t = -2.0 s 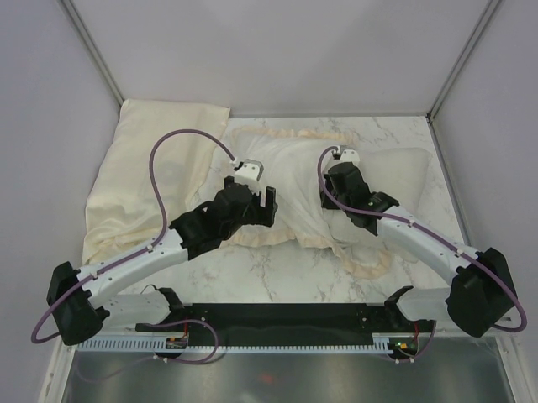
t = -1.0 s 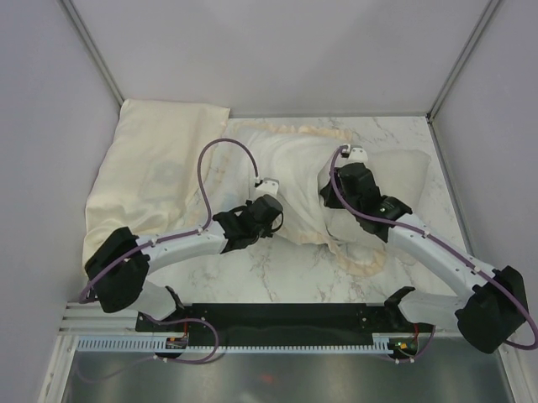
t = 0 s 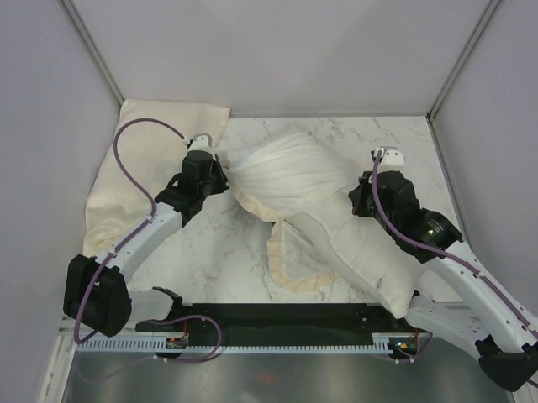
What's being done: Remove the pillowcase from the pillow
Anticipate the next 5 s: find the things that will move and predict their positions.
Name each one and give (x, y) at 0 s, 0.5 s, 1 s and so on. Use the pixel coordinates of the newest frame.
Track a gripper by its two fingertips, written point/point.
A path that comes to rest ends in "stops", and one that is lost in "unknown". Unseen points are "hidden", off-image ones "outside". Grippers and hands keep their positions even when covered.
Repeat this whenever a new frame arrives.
white pillow: (345, 220) (352, 211) (364, 196) (363, 199) (362, 201) (361, 201) (359, 199) (353, 194) (351, 191) (346, 184) (343, 183)
white pillowcase with peach ruffle: (288, 196) (297, 201) (312, 198) (310, 201) (300, 204) (298, 205) (295, 205) (289, 205) (286, 207) (286, 205) (282, 206)
robot's left gripper: (224, 177)/(224, 177) (235, 203)/(235, 203) (270, 231)/(270, 231) (302, 247)/(302, 247) (281, 198)/(308, 212) (266, 150)/(293, 156) (274, 155)/(274, 155) (241, 153)/(241, 153) (233, 166)/(233, 166) (234, 176)/(234, 176) (236, 174)/(236, 174)
robot's right gripper: (353, 193)/(353, 193) (362, 184)/(362, 184) (368, 178)/(382, 181) (365, 208)/(393, 214) (359, 223)/(359, 223) (359, 221)/(359, 221) (360, 220)/(360, 220) (375, 197)/(375, 197) (374, 196)/(374, 196) (362, 178)/(368, 179) (340, 198)/(366, 200)

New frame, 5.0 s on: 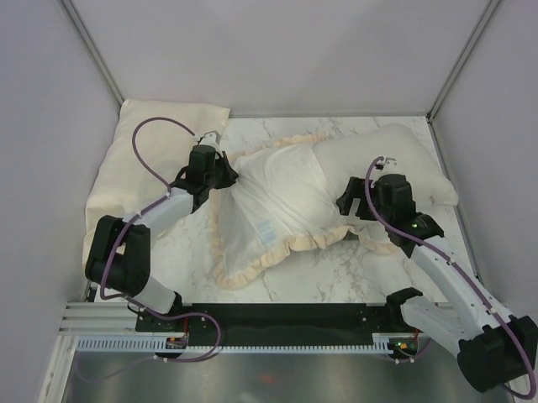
white pillow: (343, 183) (340, 180) (340, 180) (341, 179) (341, 179) (355, 178) (353, 185) (354, 190) (355, 191) (357, 193) (359, 196)
robot's left gripper: (236, 174)/(236, 174) (232, 173)/(240, 172) (250, 214)/(274, 218) (262, 227)/(262, 227) (245, 223)/(245, 223) (217, 211)/(217, 211) (232, 217)/(232, 217) (260, 244)/(260, 244) (248, 241)/(271, 248) (271, 162)/(301, 168) (295, 176)/(295, 176)
robot's right gripper: (339, 201)/(366, 204) (346, 199)/(350, 200) (347, 198)/(347, 198) (342, 196)/(355, 198) (350, 195)/(350, 195) (375, 172)/(375, 172) (378, 194)/(378, 194) (373, 167)/(401, 174) (346, 170)/(362, 173) (355, 180)/(355, 180) (356, 185)/(356, 185)

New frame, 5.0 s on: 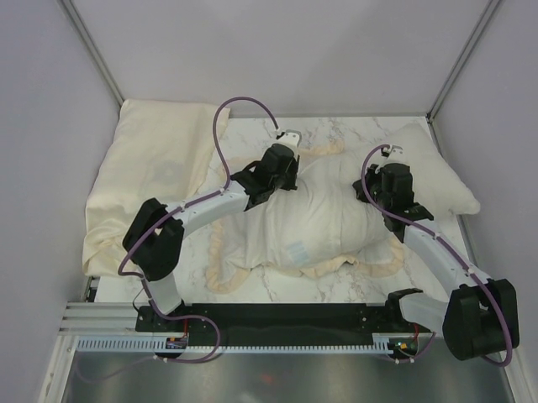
white pillow: (359, 196) (359, 201) (356, 203) (357, 203) (356, 200) (351, 199) (351, 196) (347, 189) (354, 182) (359, 178) (355, 166)
white pillowcase with peach ruffle: (288, 214) (277, 218) (272, 218) (267, 217) (264, 210) (266, 201) (266, 195) (263, 192) (260, 190) (270, 195) (276, 201)
robot's left gripper: (295, 175)/(295, 175) (262, 167)/(262, 167) (246, 165)/(246, 165) (248, 181)/(248, 181) (255, 159)/(255, 159) (249, 169)/(277, 171) (258, 205)/(268, 207) (255, 206)/(255, 206) (246, 205)/(246, 205) (275, 224)/(275, 224) (301, 235)/(301, 235)
robot's right gripper: (356, 185)/(356, 185) (367, 184)/(367, 184) (375, 183)/(375, 183) (368, 179)/(397, 181) (336, 216)/(362, 213) (325, 214)/(325, 214) (320, 206)/(320, 206) (333, 193)/(333, 193) (348, 183)/(348, 183) (360, 193)/(360, 193) (359, 171)/(368, 173)

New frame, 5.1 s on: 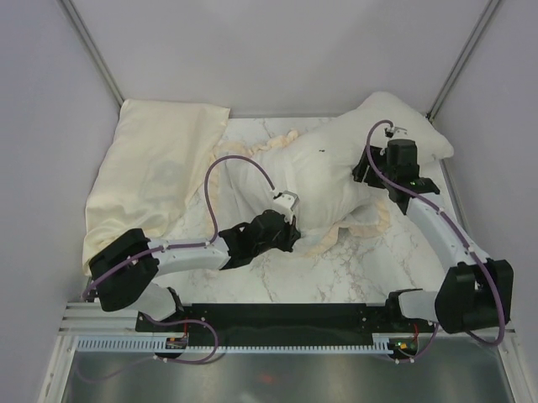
white pillow: (354, 165) (354, 163) (353, 159) (353, 159) (356, 159) stops
robot's left gripper: (300, 235)/(300, 235) (300, 234)/(300, 234) (279, 217)/(303, 229) (243, 185)/(270, 186) (264, 184)/(264, 184) (242, 187)/(242, 187) (230, 188)/(230, 188) (237, 193)/(259, 194) (291, 222)/(315, 233) (308, 225)/(310, 225) (273, 230)/(273, 230)
robot's right gripper: (355, 171)/(374, 175) (314, 215)/(339, 215) (321, 213)/(321, 213) (324, 215)/(324, 215) (330, 214)/(330, 214) (340, 196)/(340, 196) (351, 192)/(351, 192) (351, 192)/(351, 192) (331, 190)/(331, 190) (325, 190)/(325, 190) (327, 187)/(327, 187)

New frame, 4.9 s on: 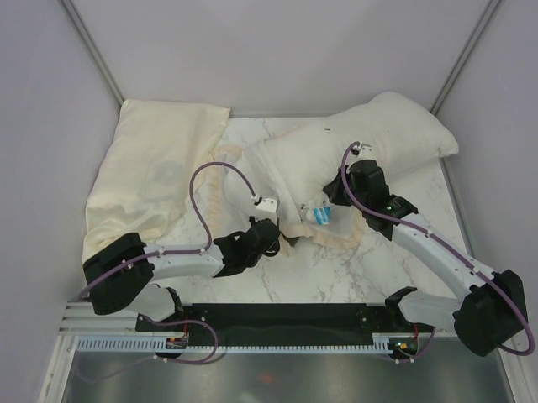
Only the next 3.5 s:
white pillow: (358, 155) (359, 157) (360, 162) (361, 163) (367, 166) (406, 174) (401, 176) (399, 176)
white pillowcase with peach ruffle: (267, 205) (262, 202) (260, 201) (259, 201) (250, 199) (255, 197) stops
robot's left gripper: (277, 229)/(277, 229) (259, 221)/(259, 221) (263, 224)/(263, 224) (264, 224)/(264, 224) (237, 207)/(237, 207) (204, 191)/(204, 191) (190, 198)/(218, 190) (175, 185)/(206, 179)
robot's right gripper: (327, 188)/(327, 188) (339, 195)/(342, 195) (319, 173)/(348, 172) (282, 180)/(306, 174) (313, 180)/(313, 180) (384, 198)/(384, 198) (379, 192)/(412, 195) (375, 176)/(409, 177)

